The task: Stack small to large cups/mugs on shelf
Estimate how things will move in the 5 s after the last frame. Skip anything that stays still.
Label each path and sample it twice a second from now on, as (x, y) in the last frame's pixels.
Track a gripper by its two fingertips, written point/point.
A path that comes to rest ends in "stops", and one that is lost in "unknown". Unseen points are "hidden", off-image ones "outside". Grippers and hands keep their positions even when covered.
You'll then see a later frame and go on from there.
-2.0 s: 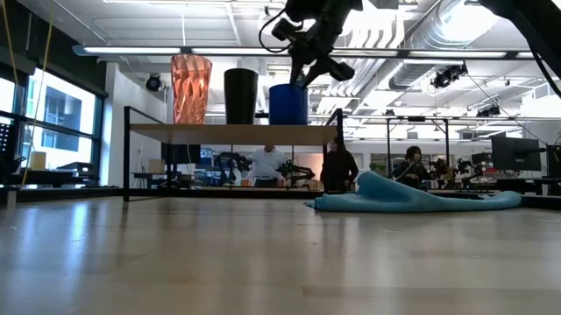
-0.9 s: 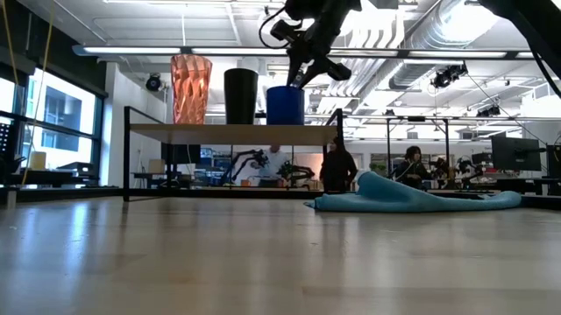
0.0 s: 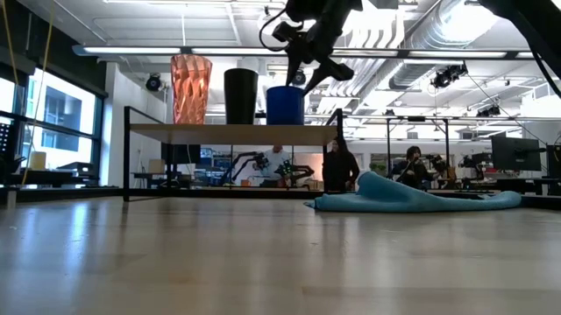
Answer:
robot's right gripper: (288, 87)/(301, 95) (288, 87)/(303, 97) (285, 92)/(300, 101) (280, 94)/(296, 103) (285, 96)/(301, 105) (285, 96)/(297, 103) (281, 92)/(296, 102) (275, 87)/(290, 98) (279, 89)/(294, 99) (296, 48)/(310, 61) outside

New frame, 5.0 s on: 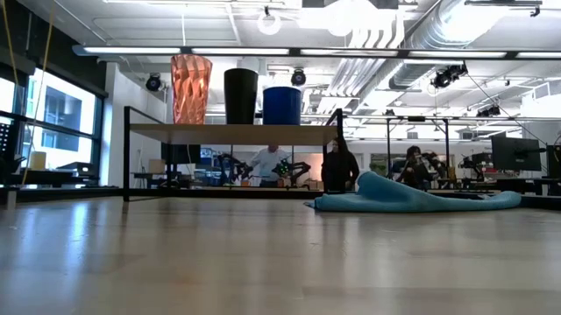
robot's left gripper: outside outside outside outside outside outside (151, 5)/outside outside (155, 18)/outside (150, 43)/(139, 20) (149, 65)/(138, 44)

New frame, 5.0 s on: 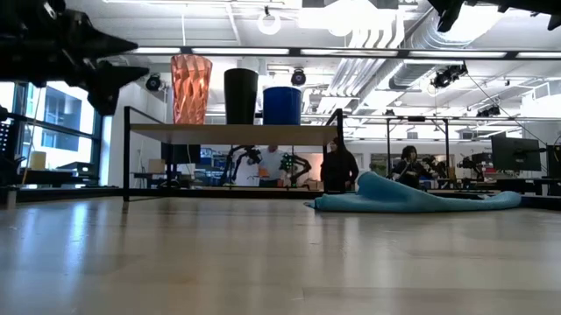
robot's left gripper: (149, 65)/(138, 44) (151, 88)/(143, 68) (153, 73)/(145, 53) (152, 70)/(142, 49) (150, 67)/(138, 45) (149, 63)/(136, 45) (149, 63)/(134, 44) (145, 65)/(127, 49) (144, 65)/(126, 53) (142, 76)/(123, 67) (143, 78)/(123, 66)
robot's right gripper: outside outside outside/(401, 9) outside/(411, 11) outside/(432, 15) (447, 27)/(429, 44) (448, 58)/(433, 71) (451, 68)/(435, 78) (440, 102)/(427, 105) stops

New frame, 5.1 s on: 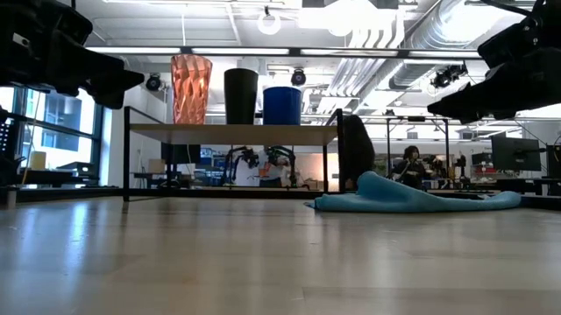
robot's right gripper: (439, 103)/(427, 109) (448, 114)/(433, 121) (463, 66)/(442, 73) (465, 58)/(443, 67) stops

